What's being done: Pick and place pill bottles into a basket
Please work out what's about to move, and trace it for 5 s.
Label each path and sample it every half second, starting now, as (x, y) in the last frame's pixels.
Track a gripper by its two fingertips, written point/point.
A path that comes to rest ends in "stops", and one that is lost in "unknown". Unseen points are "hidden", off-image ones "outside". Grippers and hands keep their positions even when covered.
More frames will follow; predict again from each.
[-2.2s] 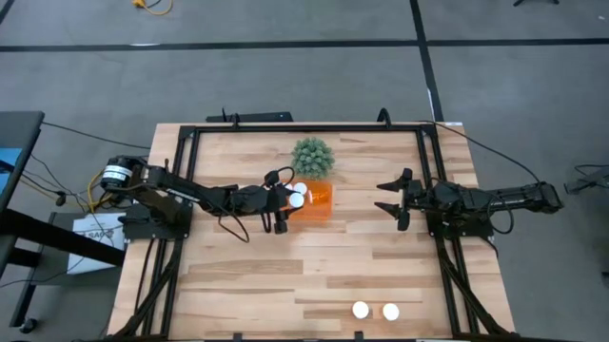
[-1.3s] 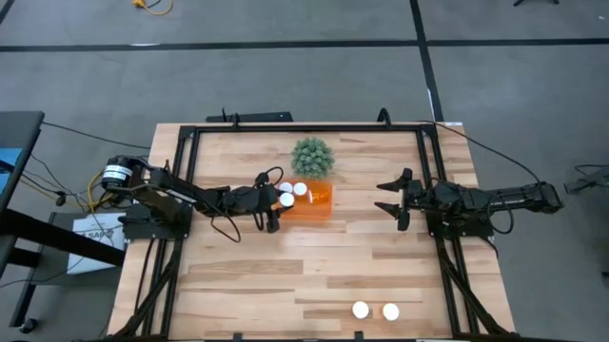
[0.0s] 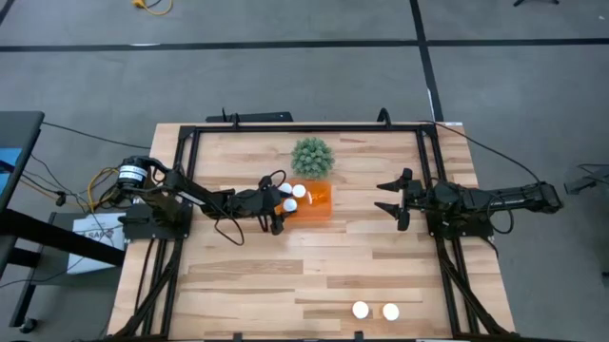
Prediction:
robot's left gripper: (293, 196)/(298, 211) (303, 203)/(305, 221) (274, 227)/(271, 248) (239, 223)/(232, 244) (213, 206)/(206, 227) (210, 208)/(204, 228) (213, 212)/(207, 233) (216, 222)/(208, 242) (227, 226)/(219, 244) (230, 230)/(222, 247) (236, 204)/(234, 222)

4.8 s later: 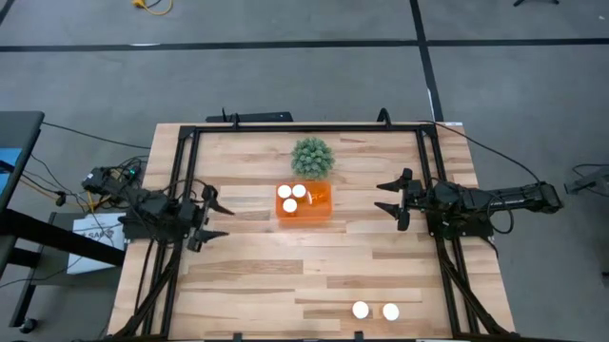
robot's left gripper: (234, 216)/(229, 234) (237, 198)/(236, 215) stops
robot's right gripper: (374, 203)/(376, 187) (374, 203)/(376, 187) (374, 203)/(376, 187) (374, 202)/(376, 187) (390, 212)/(383, 195) (400, 227)/(391, 208) (416, 259)/(404, 241) (421, 290)/(408, 272) (410, 317)/(398, 298) (400, 323)/(389, 304) (393, 322)/(383, 304)

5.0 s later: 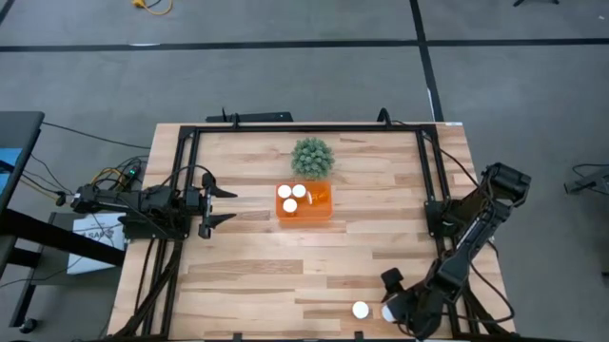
orange pill bottle with white cap: (389, 313) (388, 310) (385, 299) (374, 263) (349, 217) (331, 194) (324, 197) (324, 201) (324, 205) stops
robot's right gripper: (393, 322)/(383, 304) (390, 319)/(382, 305) (390, 310)/(382, 297) (382, 270)/(375, 256) (351, 224)/(348, 210) (336, 193)/(334, 180) (323, 204)/(322, 192) (326, 210)/(324, 197) (325, 214)/(324, 201) (327, 215)/(324, 202) (371, 248)/(364, 234)

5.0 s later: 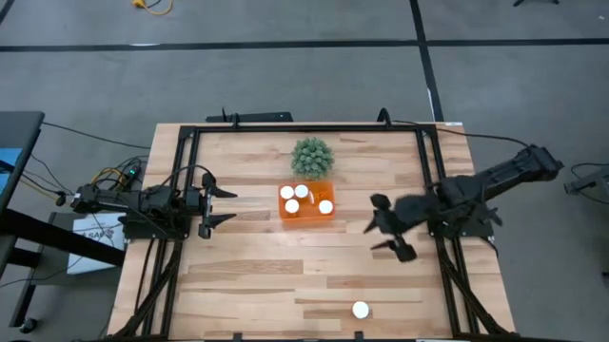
orange pill bottle with white cap: (361, 310) (361, 310) (361, 310) (360, 309) (358, 309) (357, 309) (356, 307) (355, 306) (351, 301) (340, 275) (325, 222)
robot's right gripper: (371, 248)/(364, 234) (387, 286)/(378, 268) (377, 307)/(369, 290) (367, 312)/(360, 294) (366, 319)/(358, 302) (363, 316)/(355, 299) (361, 316)/(353, 299) (359, 315)/(351, 298) (355, 309)/(349, 297) (343, 290)/(337, 277) (332, 229)/(329, 215)

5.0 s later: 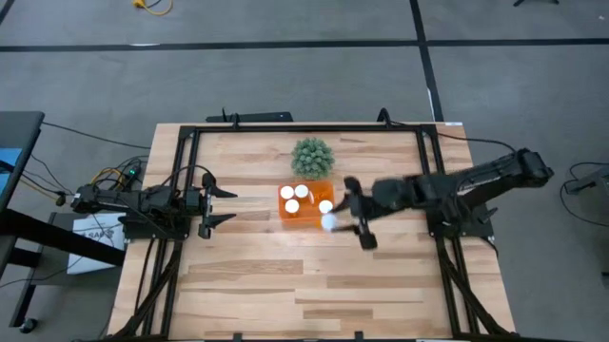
orange pill bottle with white cap: (325, 222) (312, 191) (308, 197) (309, 203) (307, 208) stops
robot's right gripper: (332, 229)/(329, 215) (315, 196)/(315, 184) (310, 203)/(309, 192) (310, 207)/(310, 197) (309, 212)/(308, 201) (307, 212)/(307, 200) (314, 213)/(312, 199) (347, 226)/(339, 209) (379, 223)/(371, 206) (403, 222)/(393, 204) (412, 222)/(402, 205)

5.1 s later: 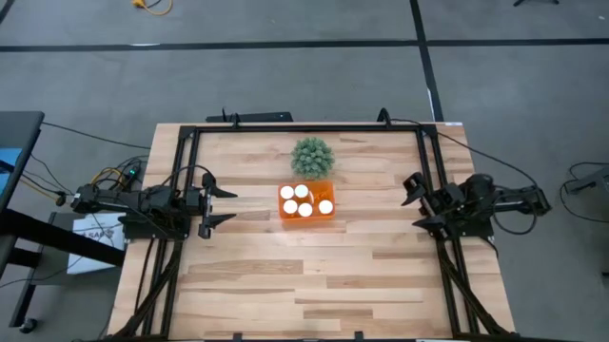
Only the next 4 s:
robot's right gripper: (413, 222)/(403, 205) (402, 221)/(394, 204) (391, 220)/(386, 203) (386, 224)/(381, 208) stops

